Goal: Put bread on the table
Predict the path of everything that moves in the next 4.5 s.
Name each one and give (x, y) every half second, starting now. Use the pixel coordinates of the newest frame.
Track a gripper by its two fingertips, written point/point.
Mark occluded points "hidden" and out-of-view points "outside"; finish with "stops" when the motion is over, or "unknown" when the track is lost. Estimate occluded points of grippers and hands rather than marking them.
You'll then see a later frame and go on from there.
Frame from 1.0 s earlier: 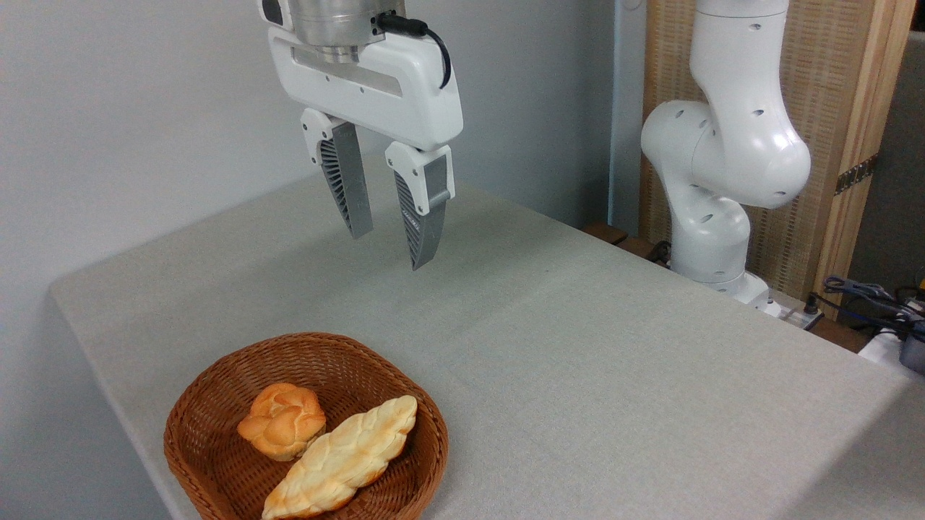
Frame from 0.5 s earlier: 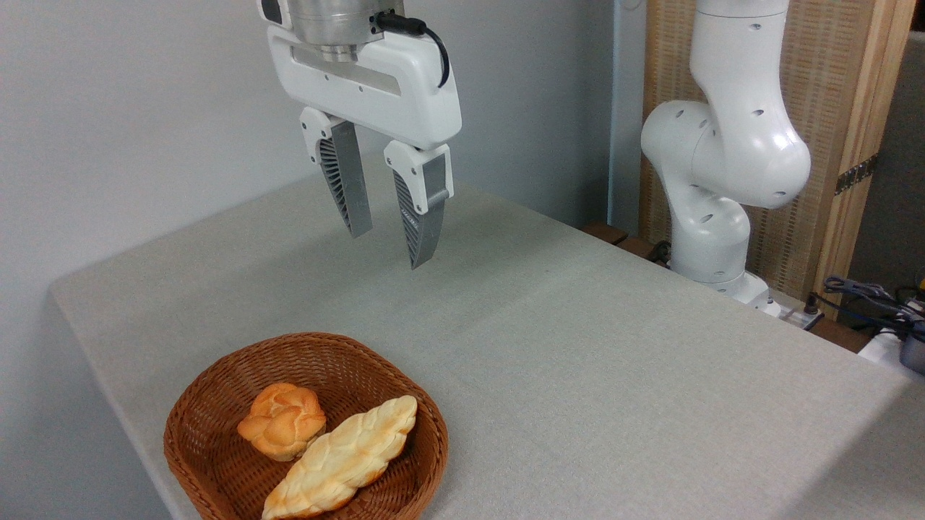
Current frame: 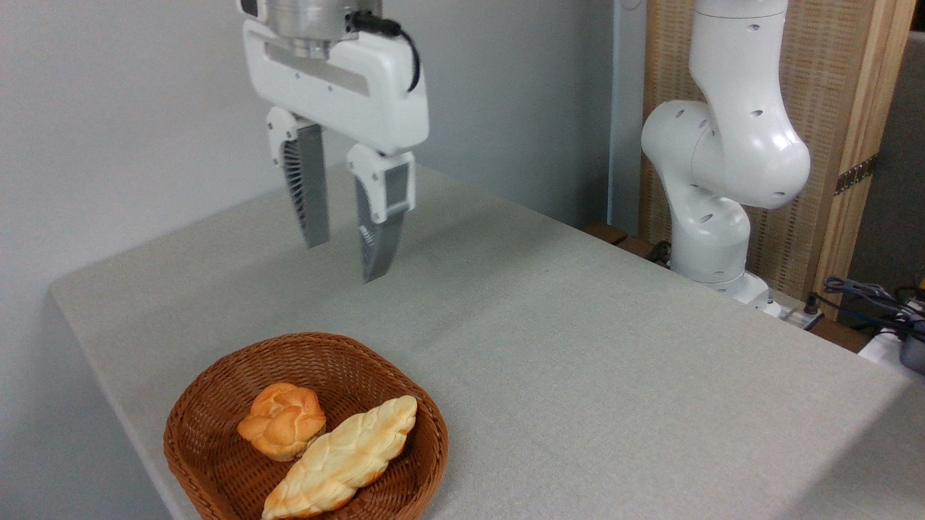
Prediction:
round orange bread roll: (282, 420) (282, 420) (273, 426) (264, 425) (265, 378) (365, 261) (392, 285) (415, 317) (419, 324) (419, 324)
robot gripper: (318, 244)/(374, 277) (254, 347)/(299, 389) (256, 404)/(288, 439) (252, 405)/(278, 440) (257, 360)/(277, 385) (356, 246)/(376, 267) (384, 271)/(399, 294) (389, 279)/(407, 308) (356, 234)/(390, 263) (330, 235)/(381, 266)

